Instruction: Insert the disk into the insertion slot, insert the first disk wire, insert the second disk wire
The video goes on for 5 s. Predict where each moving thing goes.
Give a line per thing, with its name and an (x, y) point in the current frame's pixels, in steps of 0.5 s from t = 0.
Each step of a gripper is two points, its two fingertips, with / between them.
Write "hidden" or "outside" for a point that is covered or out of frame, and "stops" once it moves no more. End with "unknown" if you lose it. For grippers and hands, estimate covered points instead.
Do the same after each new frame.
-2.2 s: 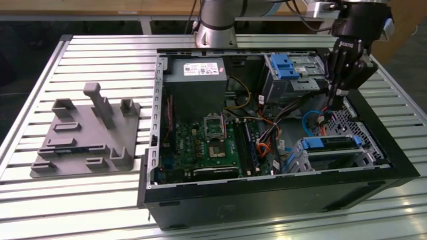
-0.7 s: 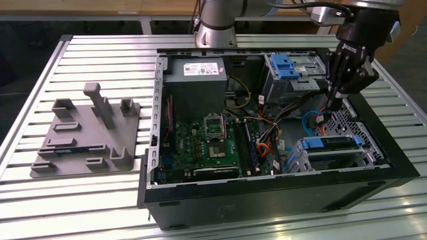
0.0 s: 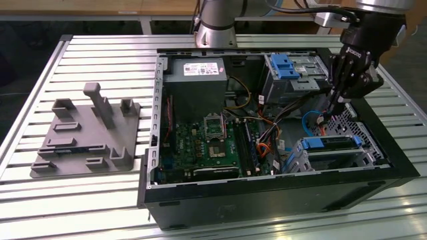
gripper: (333, 111)/(334, 113) (333, 110)/(335, 112) (332, 110)/(334, 112) (333, 111)/(335, 113) (336, 113)/(337, 116) (334, 111)/(335, 113) (335, 112)/(336, 114) (336, 114)/(338, 117) (337, 116)/(339, 119) stops

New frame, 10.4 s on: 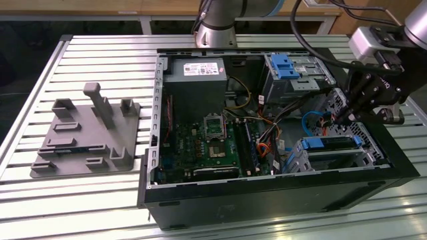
gripper: (341, 121)/(342, 124) (341, 122)/(343, 125) (342, 122)/(343, 125) (342, 123)/(343, 126) (343, 124)/(344, 127) (344, 126)/(345, 129) (345, 128)/(346, 131) (345, 130)/(347, 133) stops

